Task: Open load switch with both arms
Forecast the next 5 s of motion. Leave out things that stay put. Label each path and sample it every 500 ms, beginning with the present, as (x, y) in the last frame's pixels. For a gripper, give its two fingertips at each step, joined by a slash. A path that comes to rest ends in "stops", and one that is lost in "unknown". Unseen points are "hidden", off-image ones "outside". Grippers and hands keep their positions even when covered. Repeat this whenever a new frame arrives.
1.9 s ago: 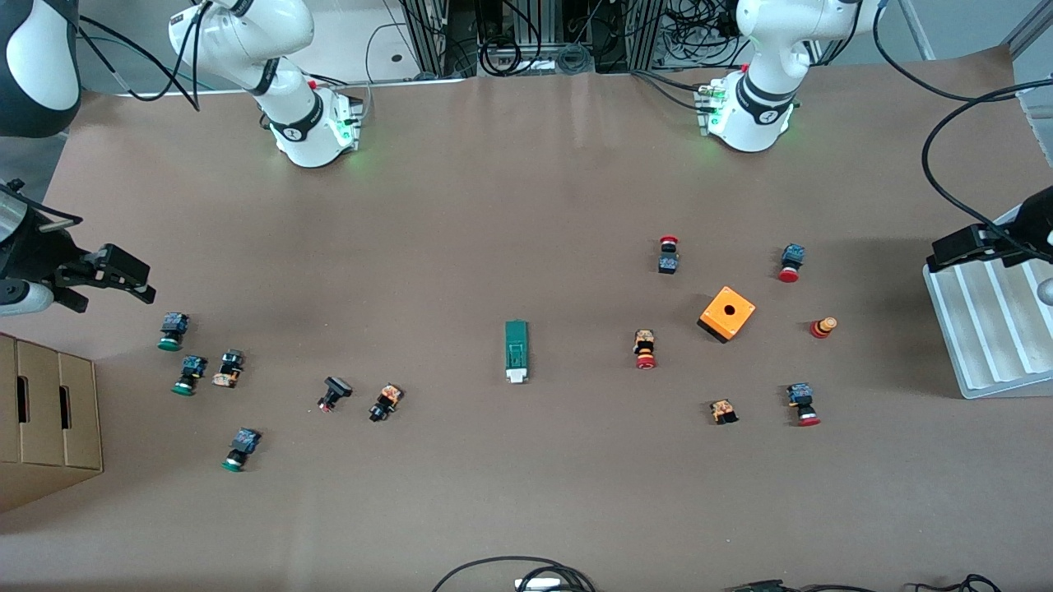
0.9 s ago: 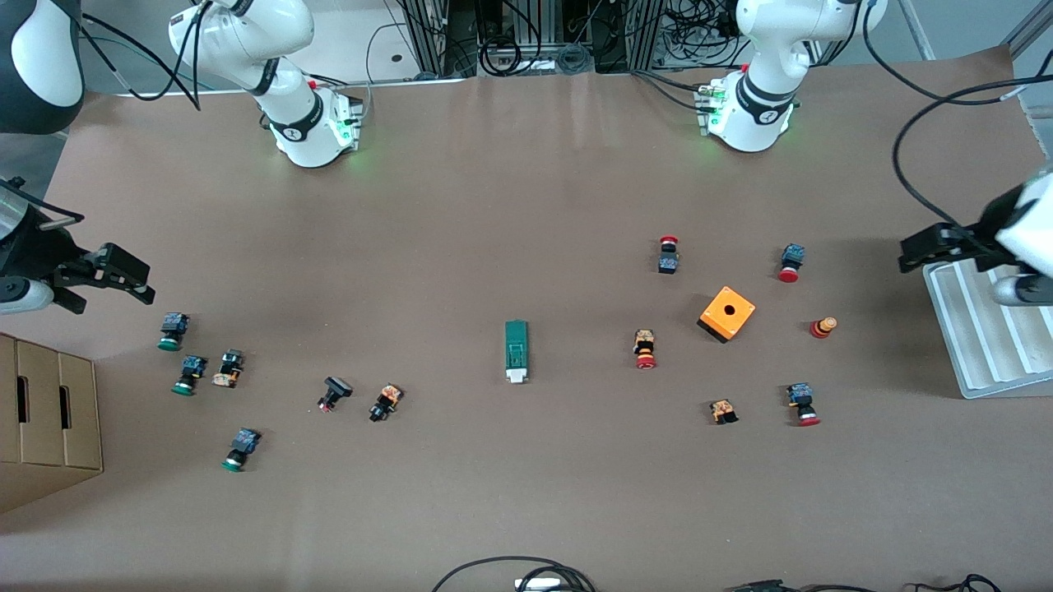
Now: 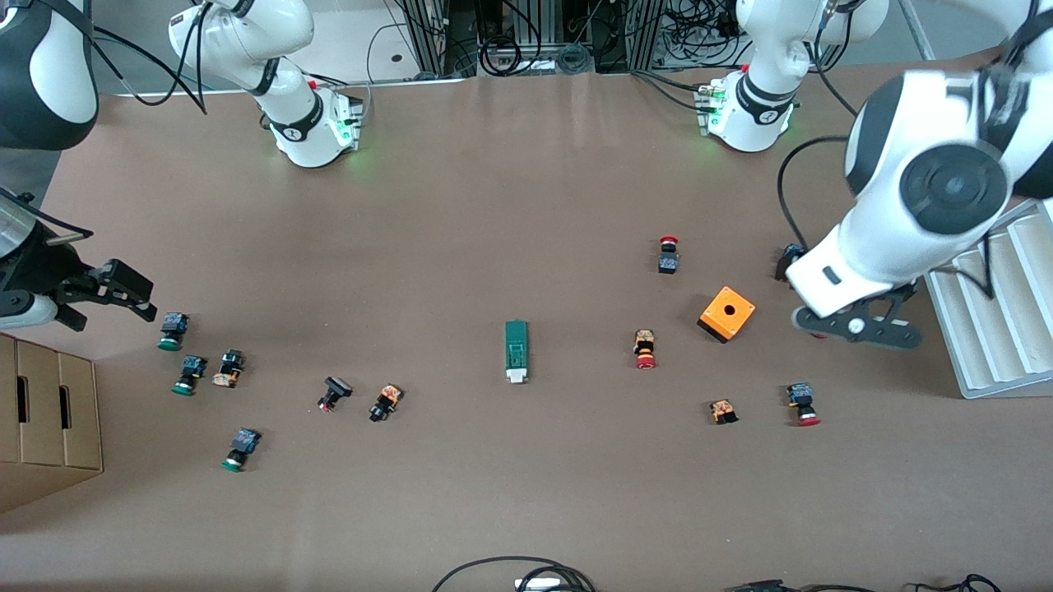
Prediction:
robot's left gripper: (796, 284)/(863, 295) (780, 301)/(842, 317) (726, 317)/(784, 336) (632, 323)/(688, 332) (577, 312)/(631, 311) (513, 299)/(566, 296) (472, 283)/(524, 277) (466, 292)/(514, 282) (469, 296)/(515, 285) (477, 312)/(522, 303) (480, 321)/(523, 315)
robot's right gripper: (88, 327)/(152, 318) (88, 327)/(152, 318) (88, 327)/(152, 318) (88, 327)/(153, 318) (88, 327)/(153, 318) (88, 327)/(153, 318) (88, 327)/(153, 318) (96, 325)/(159, 316) (140, 329)/(200, 318) (187, 325)/(242, 325) (276, 325)/(323, 344)

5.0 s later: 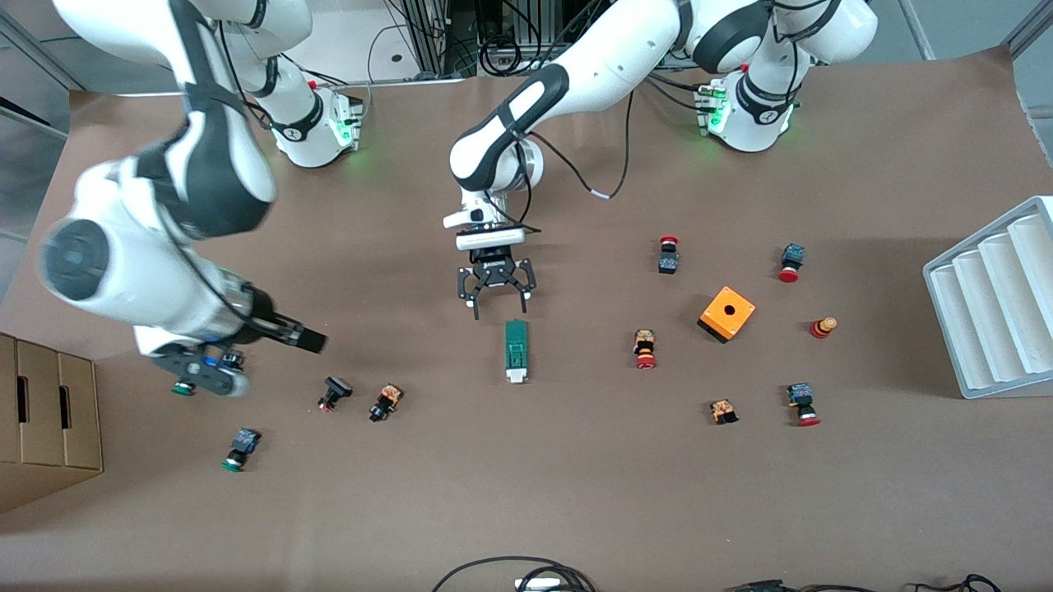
robot's left gripper: (480, 322)/(523, 315) (488, 329)/(530, 323) (493, 332)/(535, 326) (498, 335)/(539, 328) stops
robot's right gripper: (277, 325)/(323, 345) (380, 325)/(415, 362) (462, 340)/(478, 384) (498, 356)/(503, 400) (510, 359)/(512, 398) (512, 365)/(511, 404) (511, 366)/(509, 406) (511, 352)/(514, 398) (509, 363)/(504, 409) (511, 368)/(502, 413) (518, 368)/(509, 405)

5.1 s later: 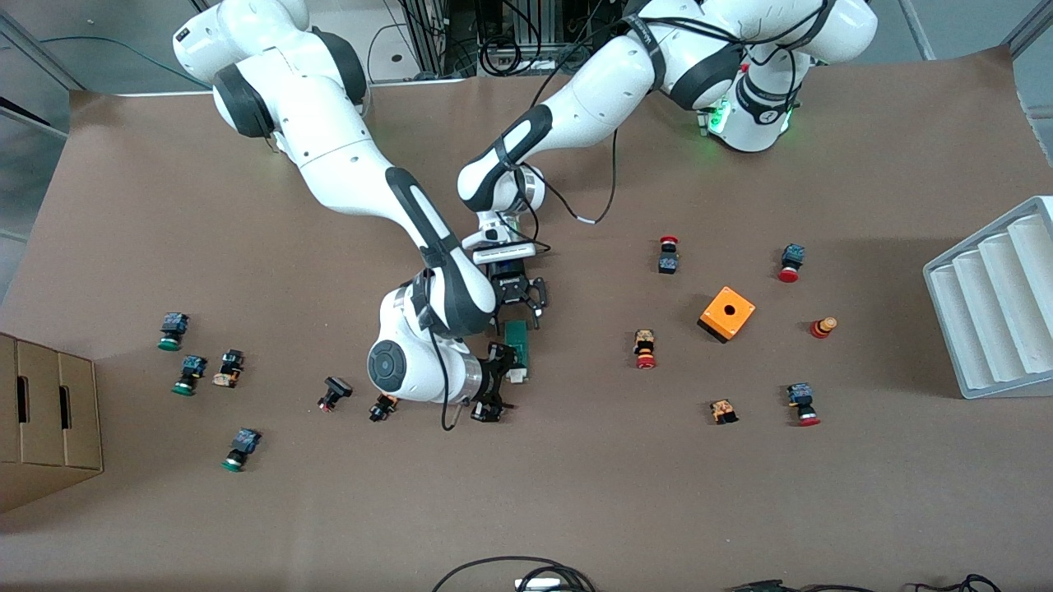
robot's right gripper: (520, 368)/(511, 404) (526, 368)/(518, 398) (527, 370)/(521, 393) (527, 371)/(522, 389) (527, 372)/(523, 386) (526, 371)/(523, 386) (526, 371)/(522, 385) (525, 371)/(523, 379) (524, 370)/(522, 377) (523, 367)/(521, 375) (522, 360)/(521, 367)

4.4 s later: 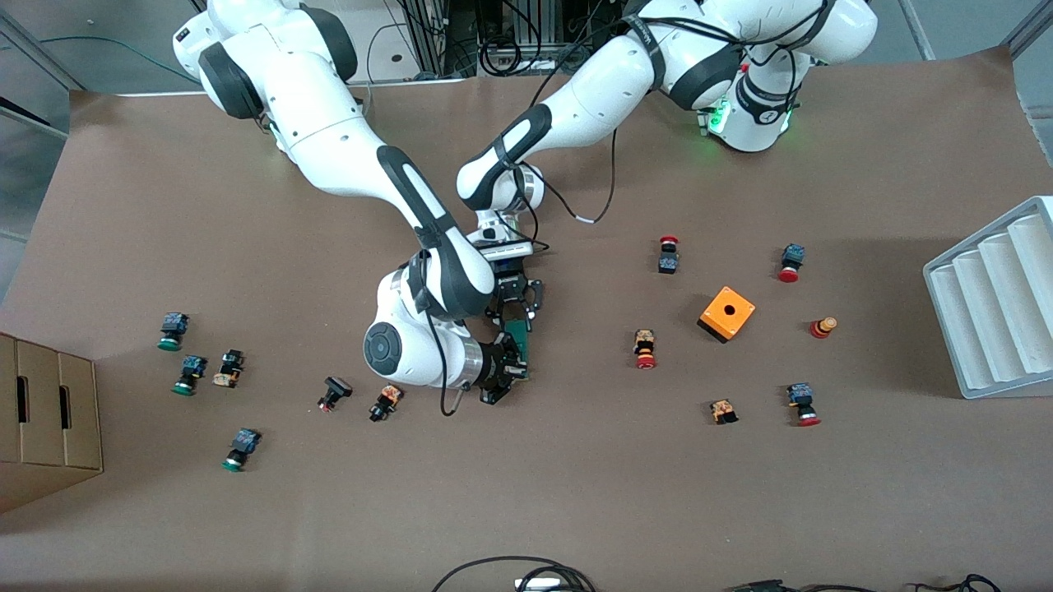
robot's right gripper: (523, 368)/(521, 376) (522, 361)/(520, 369) (522, 355)/(520, 362) (521, 350)/(520, 358) (520, 349)/(519, 356) (520, 348)/(519, 355) (516, 342)/(515, 351) stops

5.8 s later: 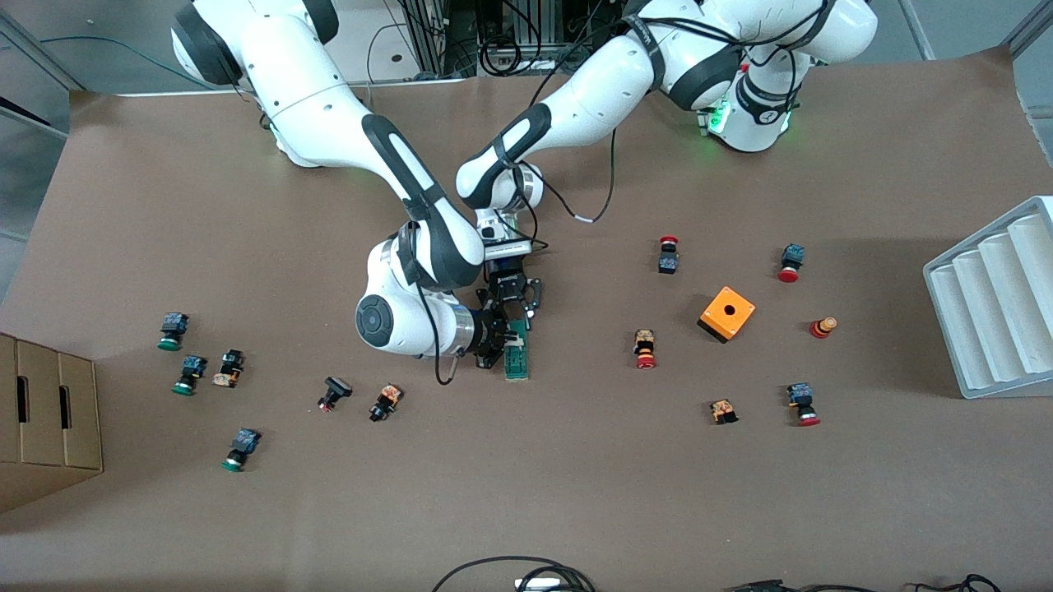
robot's left gripper: (505, 336)/(528, 332) (505, 336)/(528, 332) (505, 336)/(528, 332) (505, 336)/(528, 332) (505, 336)/(528, 332) (505, 336)/(528, 332) (494, 335)/(530, 328) (483, 329)/(526, 321) (469, 318)/(515, 310) (462, 307)/(513, 297) (461, 293)/(517, 285)
robot's right gripper: (514, 335)/(514, 338) (514, 332)/(514, 335) (515, 331)/(515, 334) (516, 333)/(515, 335) (502, 338)/(500, 359) (434, 327)/(440, 376) (281, 319)/(315, 352) (127, 317)/(180, 323) (78, 310)/(136, 302) (78, 315)/(138, 305) (61, 308)/(126, 292)

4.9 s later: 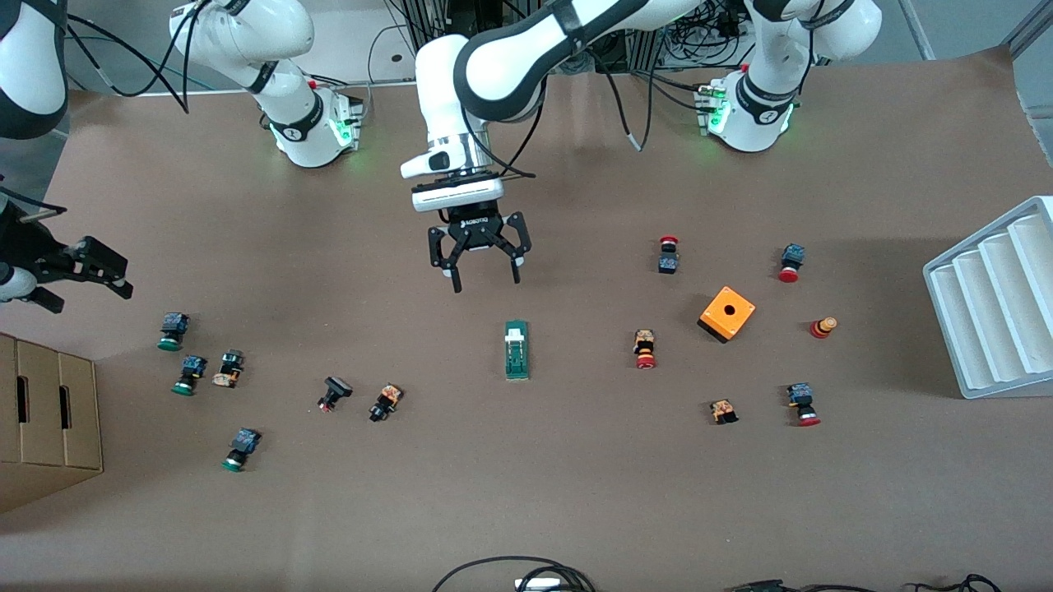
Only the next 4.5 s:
robot's left gripper: (461, 294)/(516, 285) (470, 286)/(530, 279) (518, 271)/(587, 268) (583, 275)/(658, 280) (659, 298)/(738, 305) (806, 321)/(882, 320) (889, 308)/(952, 294) (937, 297)/(999, 282) (934, 289)/(997, 275) (948, 274)/(1013, 263)

